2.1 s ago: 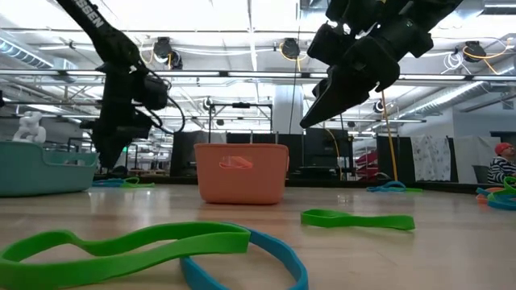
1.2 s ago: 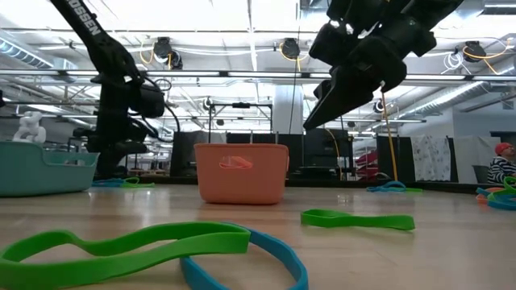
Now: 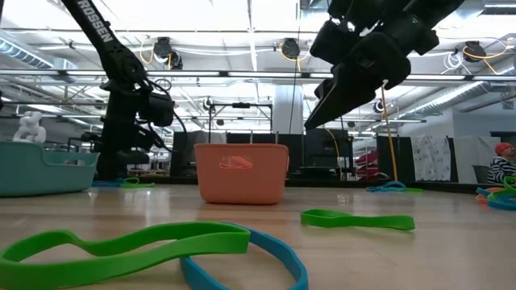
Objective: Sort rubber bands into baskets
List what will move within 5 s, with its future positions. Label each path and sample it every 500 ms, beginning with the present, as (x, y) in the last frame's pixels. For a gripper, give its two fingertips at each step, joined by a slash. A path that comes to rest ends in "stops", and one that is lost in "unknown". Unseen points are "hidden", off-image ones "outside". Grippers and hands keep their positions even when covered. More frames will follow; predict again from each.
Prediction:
orange rubber band: hidden hidden hidden hidden hidden (143, 151) (191, 117) (228, 109) (249, 140) (253, 147) (252, 148)
robot's left gripper: (102, 188)/(107, 191) (108, 183)/(112, 186) (111, 180)/(116, 182) (110, 188)/(115, 190) (121, 181)/(122, 181) (141, 151)/(141, 151) (182, 119)/(182, 119) (232, 84)/(232, 84) (254, 131)/(254, 131) stops
robot's right gripper: (311, 124)/(306, 128) (311, 124)/(305, 127) (311, 124)/(305, 127) (311, 124)/(305, 127) (311, 124)/(306, 128) (313, 125)/(307, 129) (312, 125)/(307, 128) (311, 123)/(306, 127) (385, 165)/(377, 167) (488, 167)/(480, 165) outside/(513, 183)

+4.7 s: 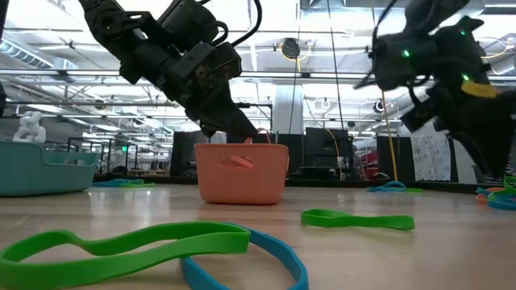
orange rubber band: (252, 147) (252, 149) (242, 161) stops
orange rubber band: (491, 196) (491, 196) (491, 196) (491, 196) (491, 196) (488, 191) (465, 165) (400, 133) (322, 89) (308, 85) (310, 91)
blue rubber band: (492, 193) (492, 193) (494, 193) (494, 193) (494, 193) (491, 190) (464, 184) (416, 195) stops
green rubber band: (506, 188) (507, 191) (506, 191) (506, 190) (506, 189) (505, 188) (502, 189) (498, 197) stops
robot's left gripper: (255, 135)/(255, 135) (255, 137)/(255, 135) (255, 135)/(256, 128) (256, 124)/(257, 116) (256, 124)/(257, 117) (253, 128)/(254, 121) (255, 126)/(254, 118) (261, 115)/(261, 105) (275, 85)/(278, 66) (285, 84)/(288, 61) (291, 93)/(295, 70)
robot's right gripper: (505, 176)/(496, 174) outside/(506, 194) outside outside outside/(511, 190) outside (449, 145)/(449, 145) (398, 129)/(398, 129) (314, 75)/(314, 75) (309, 79)/(309, 79) (307, 84)/(307, 84)

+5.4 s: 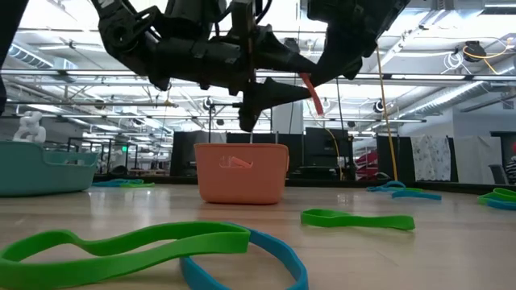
orange rubber band: (311, 92) (314, 97) (274, 126) (234, 156) (236, 152) (236, 163) stops
robot's left gripper: (313, 92)/(317, 68) (315, 80)/(315, 79) (303, 94)/(303, 93) (250, 150)/(250, 149) (243, 156)/(242, 144) (233, 128)/(231, 116) (245, 116)/(241, 104) (279, 75)/(274, 61) stops
robot's right gripper: (309, 87)/(309, 87) (312, 88)/(312, 88) (317, 88)/(316, 93) (390, 72)/(382, 93) (450, 45)/(437, 76) (486, 31)/(468, 69) outside outside outside outside outside

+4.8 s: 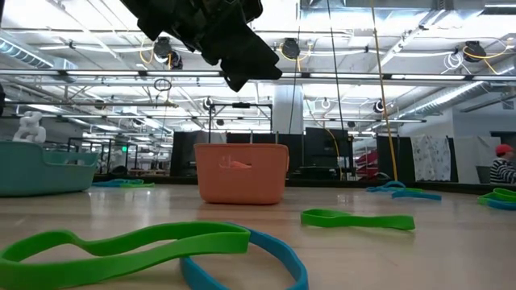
orange rubber band: hidden hidden (484, 92) (380, 76) (371, 89) (355, 94) (328, 97) (255, 97) (244, 153) (244, 151) (235, 163)
robot's left gripper: (279, 75)/(275, 62) (279, 75)/(275, 61) (291, 65)/(285, 49) (353, 86)/(355, 61) (359, 83)/(363, 61) (359, 80)/(362, 63) (343, 96)/(343, 95) (263, 97)/(263, 97) (255, 149)/(255, 149) (252, 142)/(256, 140) (236, 112)/(241, 106)
robot's right gripper: outside outside (465, 101)/(465, 101) (365, 86)/(365, 86) (355, 92)/(355, 92) (353, 90)/(353, 90) (347, 86)/(351, 89) (352, 74)/(357, 74) (392, 89)/(393, 86) (376, 87)/(378, 81) (375, 89)/(377, 82)

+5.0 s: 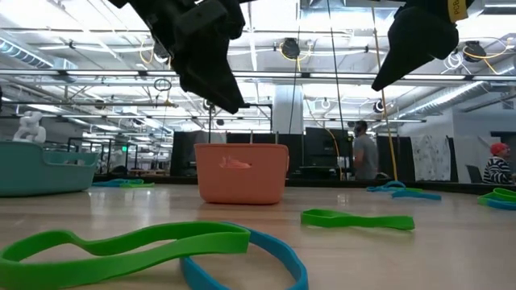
blue rubber band: (416, 195) (416, 195) (416, 195) (416, 195) (416, 196) (371, 172) (316, 126) (291, 95) (291, 95) (249, 105) (141, 127)
robot's left gripper: (236, 112)/(241, 106) (179, 125)/(174, 124) (156, 104)/(148, 97) (173, 65)/(159, 56) (171, 69)/(156, 60) (178, 61)/(162, 48) (224, 75)/(218, 53) (276, 97)/(279, 72) (286, 97)/(288, 82) (282, 90)/(282, 89) (162, 104)/(162, 104)
robot's right gripper: (375, 89)/(377, 82) (391, 103)/(394, 101) (424, 161)/(424, 158) (402, 179)/(404, 176) (423, 207)/(423, 204) (374, 174)/(374, 174) (293, 103)/(293, 103) (287, 92)/(287, 92) (287, 92)/(287, 92) (286, 89)/(288, 93) (309, 99)/(309, 107)

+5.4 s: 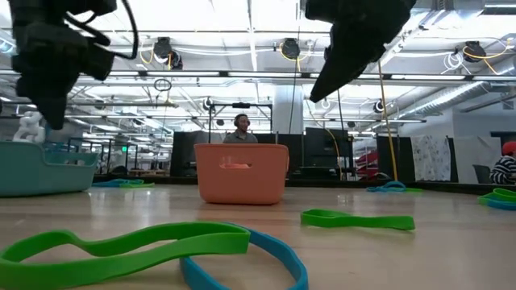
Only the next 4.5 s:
robot's left gripper: (58, 130)/(58, 130) (45, 144)/(47, 142) (33, 144)/(36, 140) (50, 72)/(50, 55) outside outside outside outside outside outside
robot's right gripper: (314, 97)/(313, 101) (320, 102)/(317, 105) (320, 102)/(317, 105) (314, 97)/(313, 101) (328, 104)/(327, 108) (298, 84)/(297, 91) (301, 105)/(299, 109) stops

